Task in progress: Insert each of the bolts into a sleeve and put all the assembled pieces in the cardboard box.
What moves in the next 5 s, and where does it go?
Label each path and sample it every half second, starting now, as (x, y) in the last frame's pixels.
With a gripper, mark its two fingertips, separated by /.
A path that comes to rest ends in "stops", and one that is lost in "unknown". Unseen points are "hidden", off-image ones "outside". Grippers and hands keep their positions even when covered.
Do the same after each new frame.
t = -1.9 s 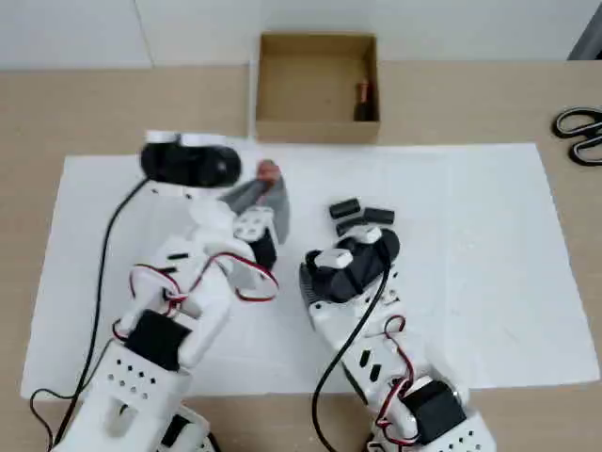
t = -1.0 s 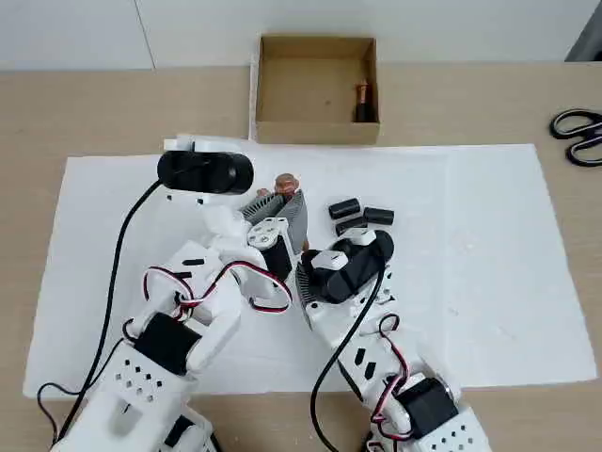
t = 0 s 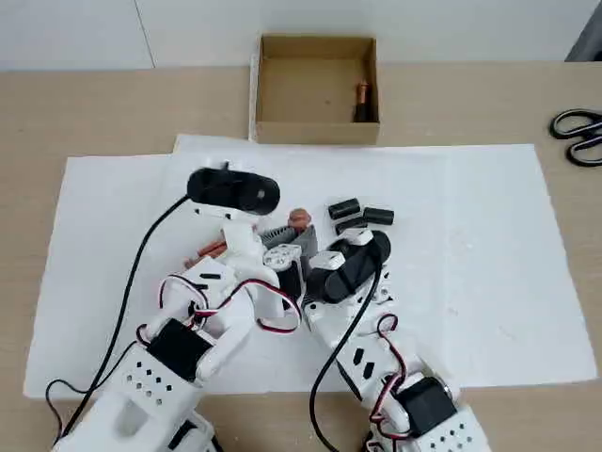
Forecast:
copper bolt: (302, 236) (305, 255) (310, 266) (341, 251) hidden hidden hidden hidden (352, 114) stops
left gripper: (293, 227)/(312, 226) (295, 247)/(316, 248) (299, 246)/(325, 261) (233, 216)/(277, 211) (208, 225)/(249, 216) (211, 243)/(244, 235) stops
right gripper: (304, 262)/(321, 254) (304, 264)/(321, 256) (306, 266)/(323, 258) (333, 253)/(352, 248) (364, 208)/(384, 204) (361, 134)/(380, 130) (341, 92)/(359, 88) (336, 82)/(373, 74) (353, 78)/(396, 70) (375, 89)/(413, 86) (376, 129)/(409, 129)

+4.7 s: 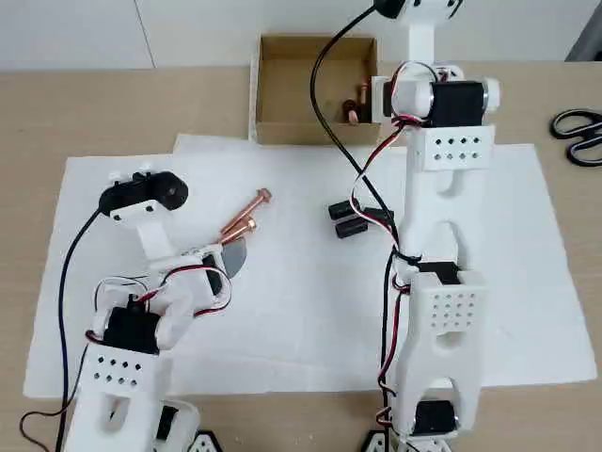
right gripper: (381, 94)/(419, 92) (373, 153)/(403, 153) (361, 214)/(387, 202) (366, 232)/(388, 213) (370, 231)/(388, 209) (369, 228)/(384, 205) (372, 227)/(387, 204) (375, 227)/(386, 205) (377, 227)/(383, 206) (376, 226)/(381, 207) (384, 226)/(390, 207)

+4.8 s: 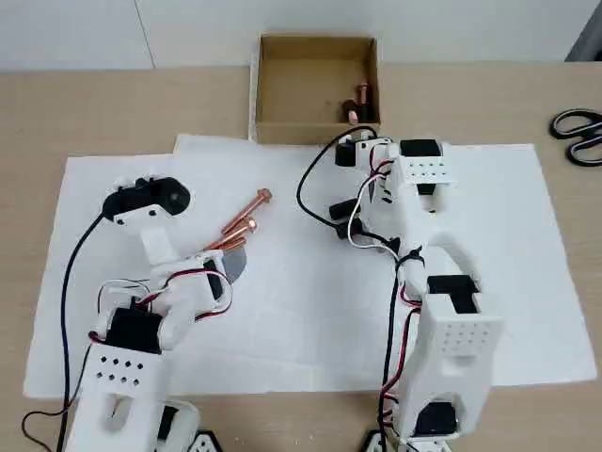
copper bolt: (246, 211) (246, 211) (246, 211) (246, 211) (246, 211) (246, 211) hidden hidden hidden hidden (256, 246)
black sleeve: hidden (412, 222) (423, 212) (442, 206) (445, 208) (438, 209) (437, 207) (440, 202) (443, 197) hidden hidden
left gripper: (214, 252)/(245, 248) (214, 252)/(245, 248) (201, 228)/(243, 225) (201, 195)/(241, 202) (216, 187)/(247, 198) (231, 190)/(259, 202) (234, 181)/(258, 192) (229, 164)/(248, 172) (223, 147)/(239, 152) (233, 167)/(247, 172) (252, 213)/(266, 219)
right gripper: (376, 226)/(381, 207) (396, 225)/(402, 207) (415, 212)/(427, 198) (433, 205)/(449, 194) (436, 207)/(452, 196) (429, 208)/(445, 197) (428, 205)/(444, 195) (431, 200)/(447, 191) (433, 195)/(450, 186) (439, 190)/(456, 183) (447, 185)/(464, 179)

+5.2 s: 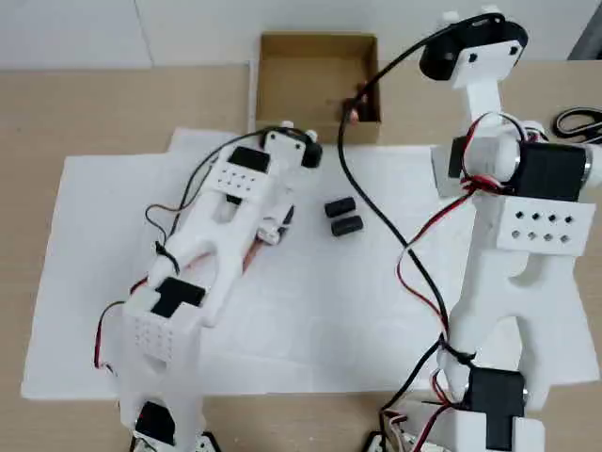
copper bolt: (256, 246) (257, 246) (258, 246) (258, 248) (258, 252) (255, 251) (242, 223) (230, 198) (233, 188) (251, 189) (268, 190)
left gripper: (260, 231)/(274, 237) (260, 231)/(274, 238) (260, 232)/(274, 239) (259, 233)/(274, 240) (259, 235)/(273, 242) (256, 233)/(270, 239) (240, 208)/(256, 212) (220, 190)/(239, 188) (222, 176)/(241, 172) (239, 176)/(259, 172) (256, 176)/(276, 171)
right gripper: (450, 184)/(468, 178) (441, 185)/(460, 179) (433, 187)/(452, 180) (428, 187)/(447, 181) (428, 187)/(447, 181) (431, 183)/(450, 176) (442, 181)/(462, 175) (422, 238)/(444, 234) (351, 221)/(370, 215) (325, 236)/(344, 229) (300, 252)/(318, 244)

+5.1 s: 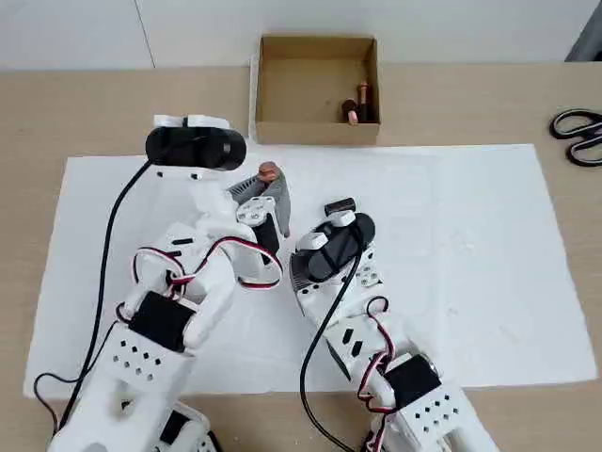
copper bolt: (272, 190) (291, 210) (296, 221) (300, 237) (300, 248) (300, 248) hidden hidden hidden hidden (350, 73)
left gripper: (260, 176)/(279, 171) (281, 196)/(299, 193) (286, 206)/(306, 206) (291, 225)/(310, 226) (291, 240)/(311, 242) (292, 239)/(315, 245) (285, 231)/(317, 247) (248, 228)/(291, 232) (216, 233)/(265, 230) (197, 259)/(232, 258) (174, 264)/(198, 259)
right gripper: (295, 255)/(312, 247) (295, 255)/(312, 247) (295, 255)/(312, 247) (295, 256)/(312, 247) (293, 257)/(310, 249) (294, 257)/(311, 248) (297, 255)/(314, 246) (304, 253)/(321, 245) (324, 242)/(342, 235) (360, 170)/(379, 165) (341, 78)/(361, 75)

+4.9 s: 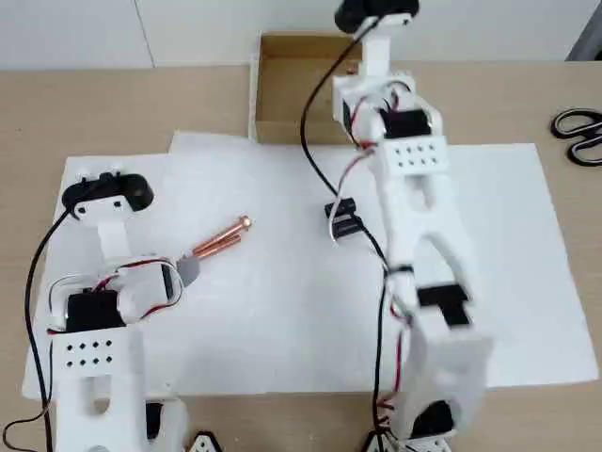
copper bolt: (356, 81) (334, 67) (325, 84) hidden (334, 98) stops
right gripper: (347, 85)/(367, 82) (326, 73)/(346, 69) (317, 90)/(343, 84) (317, 91)/(368, 78) (332, 106)/(375, 99) (353, 135)/(388, 133) (361, 188)/(390, 193) (347, 214)/(373, 228) (337, 215)/(360, 235) (338, 216)/(358, 238) (341, 218)/(356, 240)

